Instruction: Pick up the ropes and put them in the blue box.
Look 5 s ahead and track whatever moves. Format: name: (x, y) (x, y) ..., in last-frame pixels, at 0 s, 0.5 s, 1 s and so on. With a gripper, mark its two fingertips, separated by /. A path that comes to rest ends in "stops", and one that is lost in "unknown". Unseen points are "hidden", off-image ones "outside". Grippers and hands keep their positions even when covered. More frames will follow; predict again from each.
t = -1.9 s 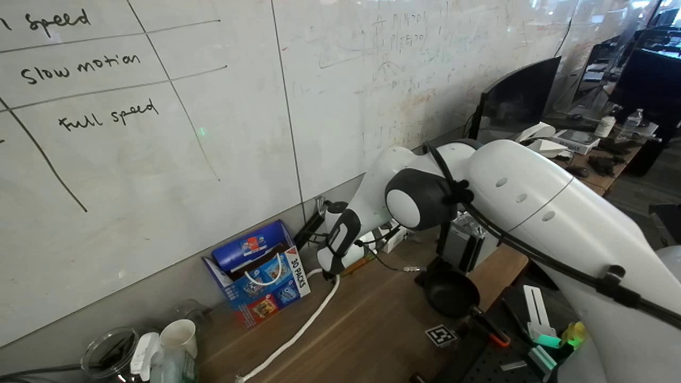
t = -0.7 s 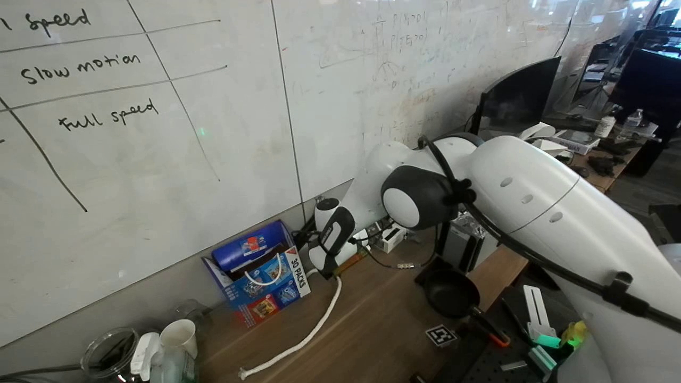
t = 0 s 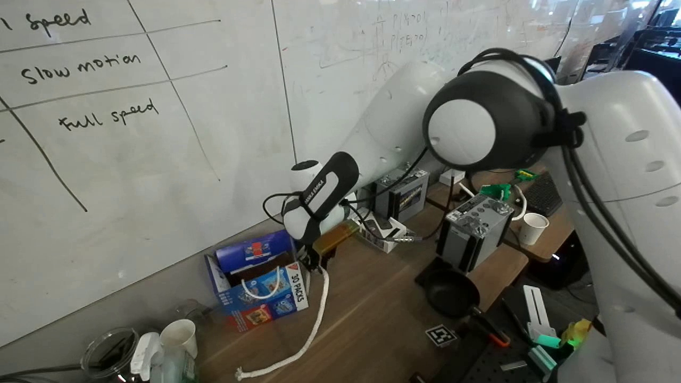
long white rope: (304, 331) (320, 322) (323, 330) (323, 338) (293, 328) (276, 302) (264, 263) (247, 227) (235, 201) (235, 192) (241, 193)
gripper: (325, 269)/(321, 272) (330, 265)/(327, 268) (330, 267)/(326, 271) (325, 288)/(321, 292) (298, 281)/(294, 285) (281, 260)/(277, 264) (264, 218)/(260, 221) (243, 170)/(238, 173) (226, 127)/(220, 129) (224, 103)/(217, 105) (244, 137)/(239, 139)

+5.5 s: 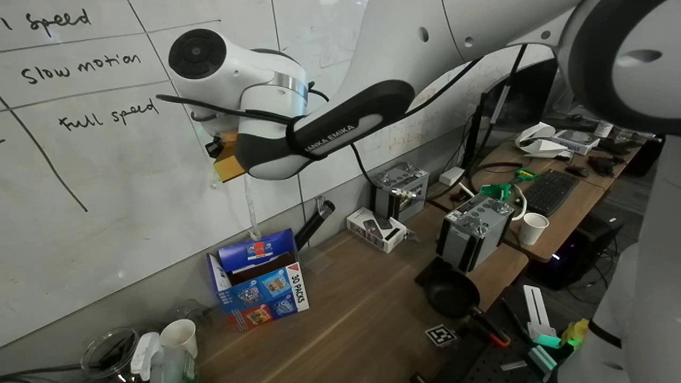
long white rope: (247, 194) (256, 211) (267, 225) (270, 235) (273, 247) (276, 255) (274, 260) (277, 266) stops
gripper: (247, 151)/(242, 154) (262, 175)/(257, 178) (281, 187)/(276, 190) (285, 199)/(280, 202) (287, 225)/(283, 228) (288, 238)/(284, 241) (282, 239)/(278, 242) (280, 237)/(274, 243) (296, 222)/(279, 239) (336, 195)/(320, 214) (376, 187)/(361, 205)

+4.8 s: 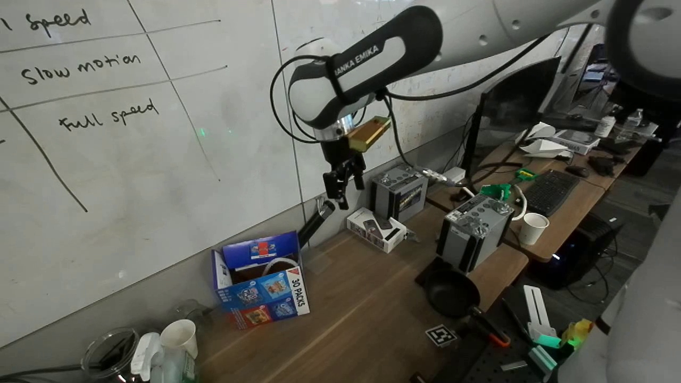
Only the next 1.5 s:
gripper: (360, 188)/(346, 207) (397, 185)/(382, 202) (434, 185)/(419, 201) (447, 195)/(431, 213)

